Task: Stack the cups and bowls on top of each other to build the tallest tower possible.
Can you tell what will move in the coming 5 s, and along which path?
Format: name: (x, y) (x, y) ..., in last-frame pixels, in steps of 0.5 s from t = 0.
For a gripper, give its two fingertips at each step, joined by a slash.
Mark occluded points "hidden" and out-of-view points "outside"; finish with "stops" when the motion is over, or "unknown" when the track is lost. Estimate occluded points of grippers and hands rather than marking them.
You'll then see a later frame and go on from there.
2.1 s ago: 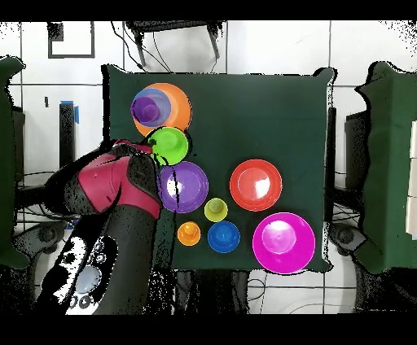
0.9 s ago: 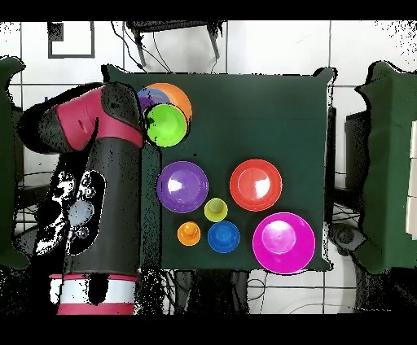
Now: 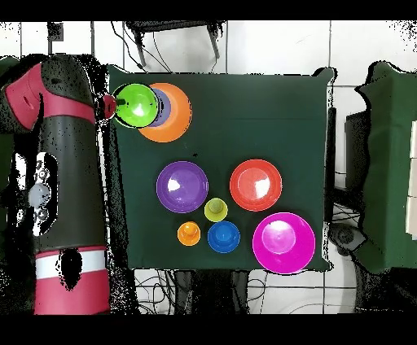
green bowl: (136, 105) (129, 92) (127, 89) (125, 83) (120, 87) (117, 93) (120, 92) (125, 89) (134, 86) (140, 81) (143, 78)
gripper: (119, 99)/(119, 99) (111, 88)/(111, 88) (111, 86)/(111, 86) (110, 81)/(110, 81) (102, 84)/(102, 84) (101, 94)/(101, 94) (104, 90)/(104, 90) (109, 88)/(109, 88) (117, 87)/(117, 87) (125, 83)/(125, 83) (124, 75)/(124, 75)

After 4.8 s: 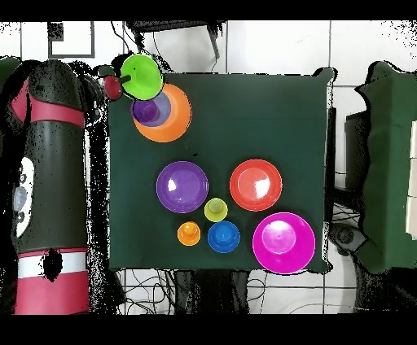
green bowl: (142, 77) (145, 79) (153, 85) (161, 92) (163, 97) (162, 99) (158, 104) (154, 111) (150, 117) (148, 120) (148, 120)
gripper: (124, 77)/(124, 77) (127, 78)/(127, 78) (136, 85)/(136, 85) (146, 93)/(146, 93) (149, 98)/(149, 98) (146, 98)/(146, 98) (143, 104)/(143, 104) (137, 112)/(137, 112) (134, 117)/(134, 117) stops

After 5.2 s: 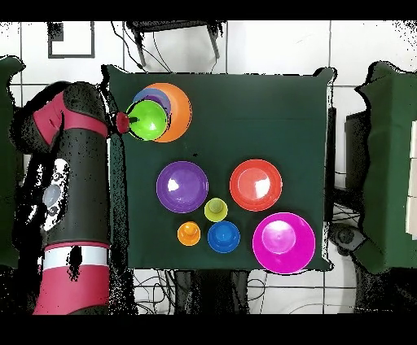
green bowl: (148, 120) (146, 119) (142, 114) (139, 110) (142, 107) (143, 107) (145, 106) (147, 107) (149, 109) stops
gripper: (132, 119)/(132, 119) (131, 118)/(131, 118) (126, 115)/(126, 115) (124, 110)/(124, 110) (126, 106)/(126, 106) (127, 105)/(127, 105) (128, 105)/(128, 105) (130, 105)/(130, 105) (132, 107)/(132, 107) (136, 108)/(136, 108) (134, 108)/(137, 108)

